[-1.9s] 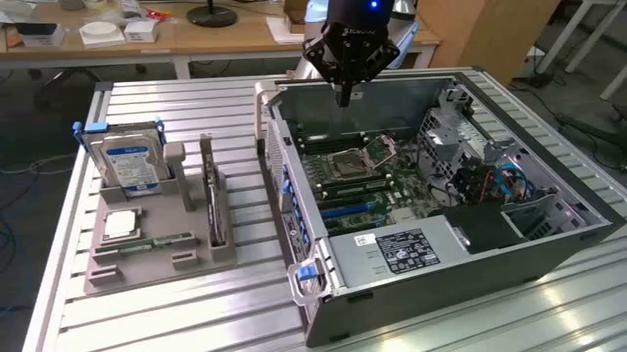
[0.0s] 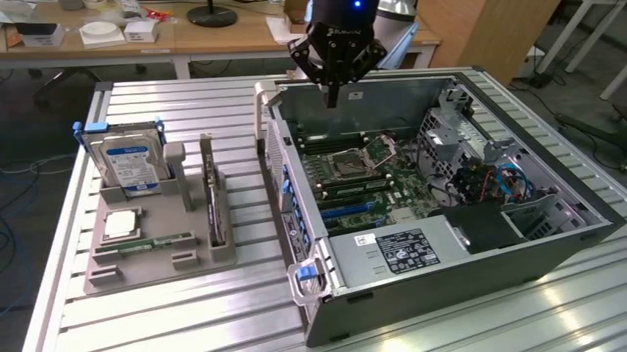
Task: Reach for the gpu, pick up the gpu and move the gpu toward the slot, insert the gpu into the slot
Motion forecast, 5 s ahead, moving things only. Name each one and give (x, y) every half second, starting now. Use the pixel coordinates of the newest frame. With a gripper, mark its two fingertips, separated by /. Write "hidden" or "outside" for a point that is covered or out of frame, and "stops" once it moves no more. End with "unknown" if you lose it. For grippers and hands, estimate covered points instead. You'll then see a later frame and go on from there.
gripper: (329, 105)/(329, 105) (323, 106)/(323, 106) (318, 106)/(317, 106) (312, 107)/(312, 107) (306, 107)/(306, 107) (302, 108)/(302, 108) (297, 108)/(296, 108) (291, 109)/(291, 109) (286, 109)/(286, 109) (280, 110)/(280, 110) (275, 110)/(274, 110)

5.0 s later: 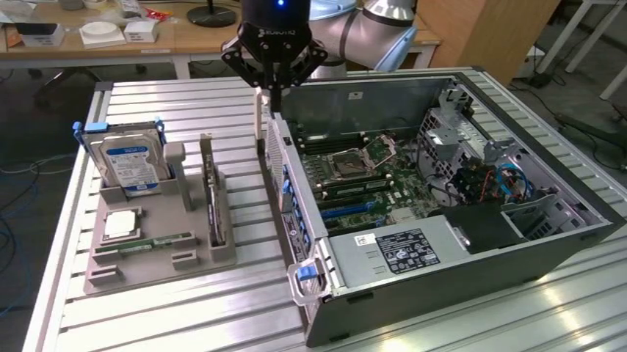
gripper: (275, 110)/(274, 110) (269, 111)/(269, 111) (263, 112)/(263, 112) (258, 112)/(258, 112) (253, 112)/(253, 112) (250, 113)/(249, 113) (245, 113)/(245, 113) (242, 114)/(242, 114) (238, 114)/(238, 114) (234, 114)/(234, 114) (228, 115)/(228, 115)

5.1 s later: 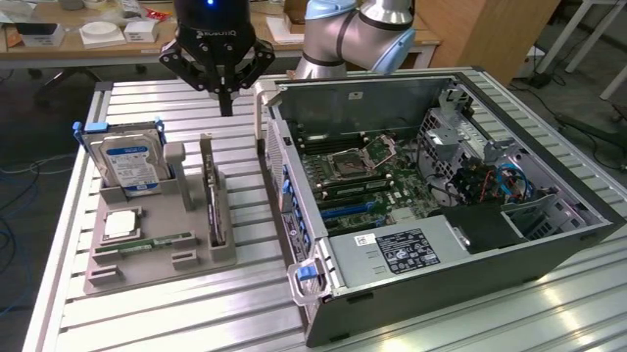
gripper: (227, 115)/(227, 115) (221, 116)/(220, 116) (214, 116)/(213, 116) (207, 117)/(207, 117) (200, 118)/(200, 118) (194, 118)/(194, 118) (189, 119)/(189, 119) stops

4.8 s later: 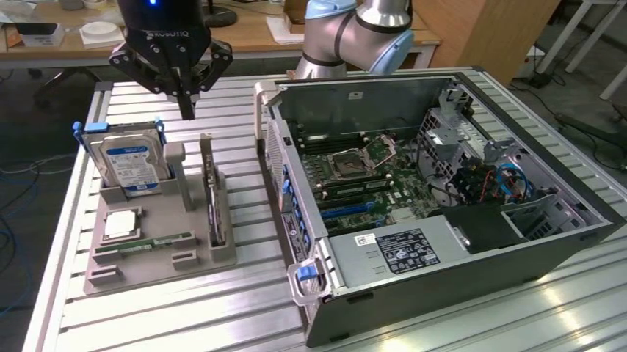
gripper: (189, 119)/(189, 119) (194, 118)/(184, 119) (202, 117)/(176, 119) (206, 116)/(171, 119) (206, 116)/(171, 119) (206, 120)/(171, 124) (207, 127)/(173, 131) (208, 133)/(174, 136) (209, 137)/(175, 140) (210, 141)/(177, 145) (211, 146)/(178, 149)

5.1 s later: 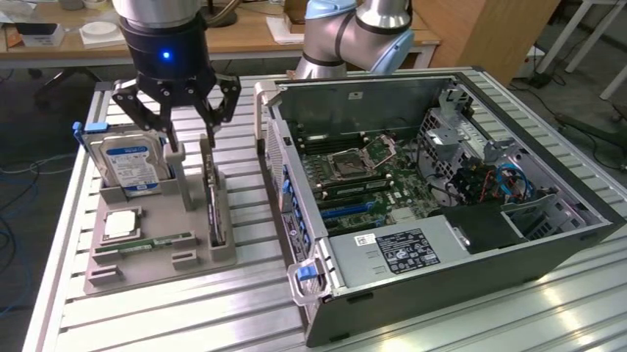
gripper: (211, 146)/(178, 150) (211, 149)/(178, 153) (212, 155)/(179, 159) (213, 160)/(181, 165) (215, 164)/(183, 169) (216, 168)/(185, 173) (217, 173)/(186, 178) (218, 178)/(187, 183) (218, 182)/(188, 187) (219, 186)/(189, 191) (222, 190)/(193, 196)

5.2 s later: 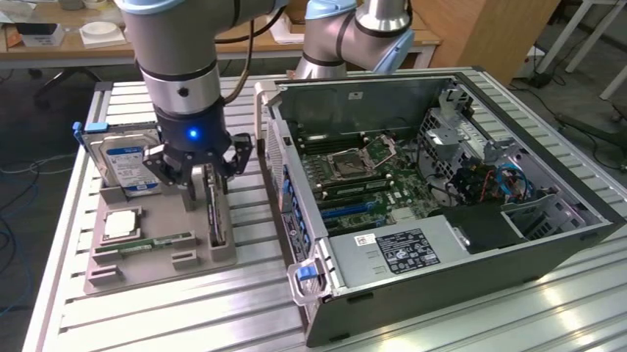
gripper: (224, 192)/(195, 197) (226, 196)/(197, 201) (226, 199)/(198, 203) (227, 201)/(199, 205) (227, 204)/(199, 208) (227, 207)/(200, 211) (227, 209)/(200, 213) stops

